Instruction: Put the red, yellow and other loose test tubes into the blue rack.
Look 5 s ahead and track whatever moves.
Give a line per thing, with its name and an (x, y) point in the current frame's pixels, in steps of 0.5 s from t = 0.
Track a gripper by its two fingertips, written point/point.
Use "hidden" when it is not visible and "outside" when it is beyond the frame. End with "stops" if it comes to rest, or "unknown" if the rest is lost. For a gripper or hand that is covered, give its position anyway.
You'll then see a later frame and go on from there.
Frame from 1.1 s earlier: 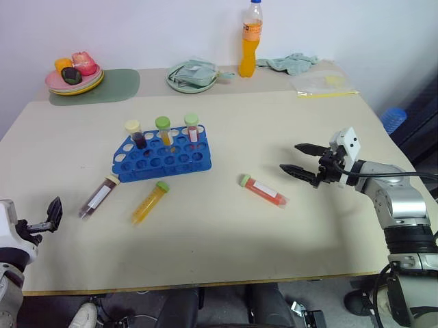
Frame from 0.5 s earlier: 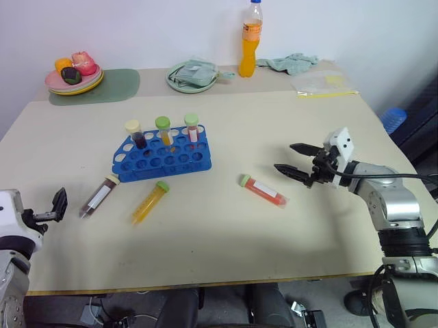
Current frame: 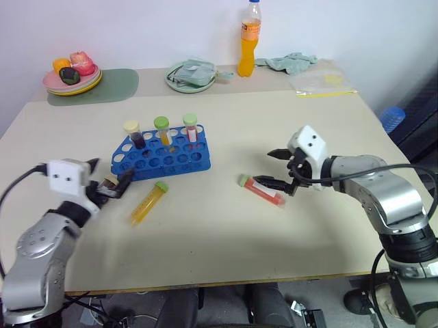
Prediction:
red test tube with light green cap: (264, 191) (264, 191) (261, 189) (210, 153) (186, 135) (192, 135) (191, 137) (191, 144) (189, 150) (185, 151) (189, 150)
yellow test tube with green cap: (150, 203) (150, 203) (147, 204) (147, 204) (147, 204) (147, 204) (147, 204) (146, 205) (143, 206) (141, 207) (139, 180)
dark brown test tube with cream cap: (99, 197) (99, 197) (96, 197) (96, 197) (96, 197) (96, 197) (96, 197) hidden hidden (88, 203) (90, 201)
left gripper: (99, 158)/(133, 168) (193, 196)/(214, 223) (200, 204)/(220, 234) (156, 186)/(184, 201) (128, 173)/(159, 181) (128, 175)/(159, 183) (127, 181)/(157, 190) (127, 174)/(156, 187) (131, 175)/(159, 191) (135, 197)/(158, 207) (132, 174)/(145, 180)
right gripper: (253, 178)/(267, 154) (248, 189)/(264, 169) (254, 190)/(264, 180) (205, 157)/(215, 147) (180, 136)/(192, 129) (185, 134)/(198, 128) (183, 137)/(196, 132) (186, 139)/(203, 127) (191, 152)/(211, 130) (197, 181)/(210, 153) (202, 200)/(211, 169)

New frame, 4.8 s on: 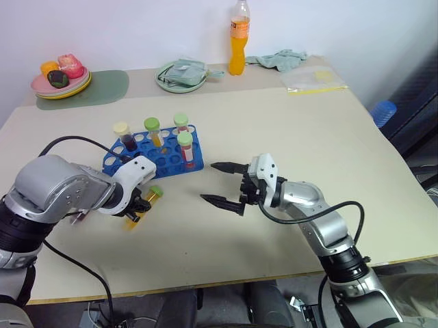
red test tube with light green cap: (187, 150) (193, 149) (195, 149) (195, 149) (195, 149) (195, 149) (193, 150) (190, 150) (196, 149) stops
yellow test tube with green cap: (144, 207) (131, 141) (147, 128) (165, 143) (165, 151) (165, 152) (165, 152) (161, 154) (167, 153) (170, 152) (170, 152)
dark brown test tube with cream cap: (90, 201) hidden (98, 197) (98, 197) (98, 197) (98, 197) (96, 197) (86, 196) (94, 161) (127, 144) (139, 148)
left gripper: (138, 201)/(150, 207) (123, 135)/(138, 138) (138, 124)/(153, 125) (157, 139)/(171, 140) (141, 134)/(169, 137) (77, 151)/(112, 159) (77, 183)/(107, 195) (80, 190)/(96, 197) (88, 156)/(103, 156) (117, 139)/(132, 138) (130, 142)/(144, 140)
right gripper: (200, 195)/(211, 165) (204, 208)/(211, 176) (205, 212)/(211, 179) (205, 210)/(211, 178) (205, 208)/(212, 177) (206, 210)/(212, 179) (206, 212)/(211, 180) (204, 212)/(211, 180) stops

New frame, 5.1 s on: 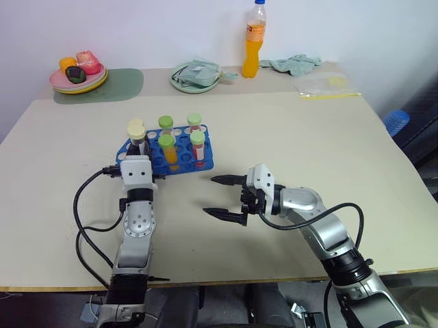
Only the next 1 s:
dark brown test tube with cream cap: (141, 148) (144, 154) (136, 156)
left gripper: (132, 143)/(146, 141) (131, 146)/(155, 148) (93, 159)/(132, 160)
right gripper: (203, 209)/(210, 179) (203, 210)/(210, 179) (227, 191)/(237, 163)

